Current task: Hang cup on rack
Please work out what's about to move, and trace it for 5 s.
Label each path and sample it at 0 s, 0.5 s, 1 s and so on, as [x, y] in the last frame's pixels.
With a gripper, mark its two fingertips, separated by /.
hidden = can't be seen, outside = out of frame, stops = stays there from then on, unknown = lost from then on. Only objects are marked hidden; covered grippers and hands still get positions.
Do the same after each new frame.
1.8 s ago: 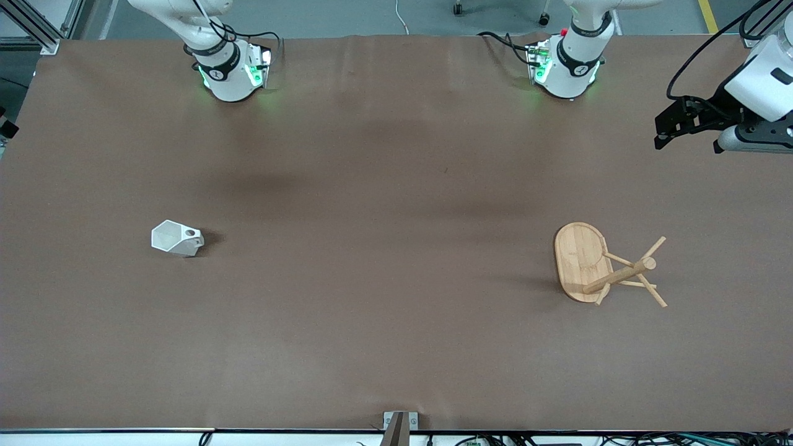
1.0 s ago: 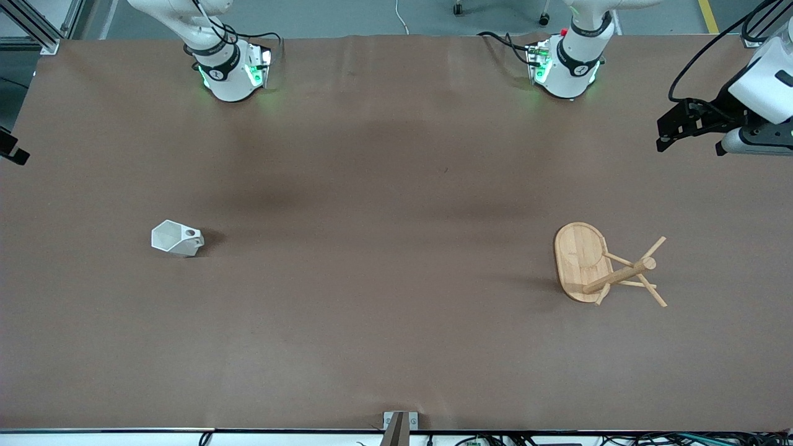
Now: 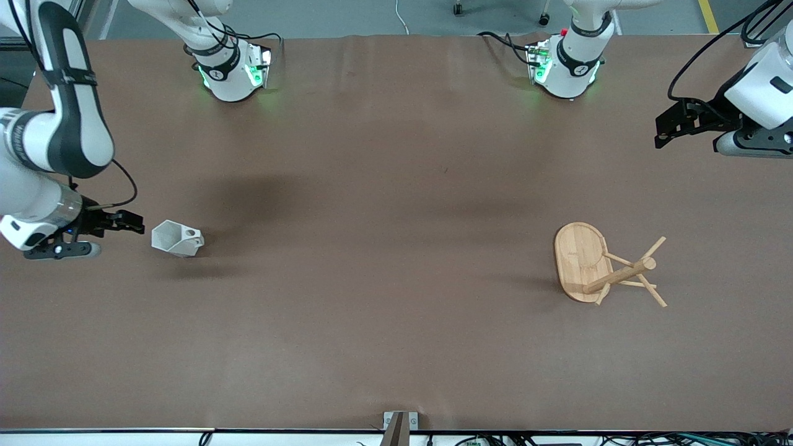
white faceted cup: [177, 238] [177, 238] [177, 238] [178, 240] [169, 239] [223, 224] [303, 203] [379, 183] stops
robot's left gripper: [658, 145]/[712, 148] [657, 145]/[711, 148] [657, 145]/[710, 149] [655, 147]/[708, 150] [641, 155]/[693, 160] [598, 152]/[648, 163] [495, 142]/[536, 164] [410, 106]/[440, 144] [401, 140]/[417, 182] [391, 148]/[402, 190] [388, 156]/[397, 198]
robot's right gripper: [104, 233]/[141, 230] [138, 234]/[168, 230] [152, 240]/[170, 238] [161, 243]/[163, 243] [150, 242]/[151, 242] [216, 239]/[217, 238] [326, 211]/[326, 211] [373, 186]/[374, 186] stops

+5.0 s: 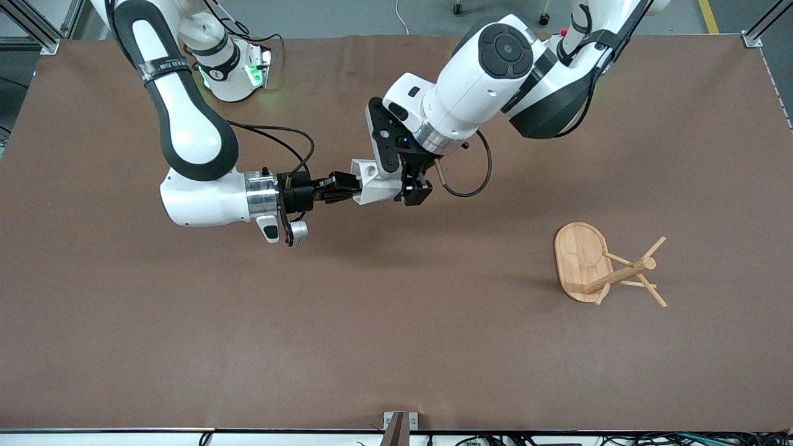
white faceted cup: [383, 181] [380, 182] [380, 183] [387, 189] [436, 202] [484, 215] [557, 228] [589, 231] [582, 233] [572, 237] [573, 243]
robot's left gripper: [388, 156]/[398, 198] [388, 167]/[395, 199] [388, 168]/[395, 200] [391, 174]/[400, 205] [405, 193]/[425, 221] [471, 199]/[500, 221] [551, 200]/[585, 216] [575, 210]/[608, 218] [565, 212]/[597, 218] [557, 216]/[588, 224] [565, 226]/[594, 235]
robot's right gripper: [377, 184]/[378, 183] [376, 185]/[377, 185] [372, 186]/[375, 183] [290, 218]/[307, 207] [163, 234]/[201, 229] [43, 189]/[92, 191] [18, 158]/[69, 162] [9, 152]/[60, 158] [9, 151]/[60, 157] [9, 151]/[60, 157] [1, 147]/[54, 152]

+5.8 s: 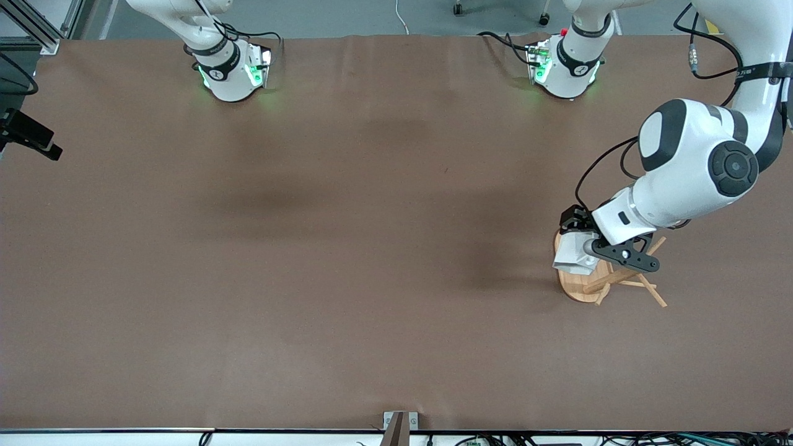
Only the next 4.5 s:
white faceted cup: [576, 253] [584, 255] [584, 257] [588, 260] [598, 264] [602, 266] stops
robot's left gripper: [564, 232]/[593, 241] [571, 233]/[600, 243] [571, 237]/[599, 247] [574, 240]/[602, 249] [583, 243]/[612, 251] [587, 244]/[621, 254] [599, 240]/[639, 249] [638, 200]/[687, 206] [649, 143]/[701, 149] [648, 133]/[701, 139]
robot's right gripper: [5, 148]/[57, 155] [7, 139]/[58, 147] [2, 140]/[53, 148] outside/[42, 157] outside/[32, 170] outside/[31, 169] stops

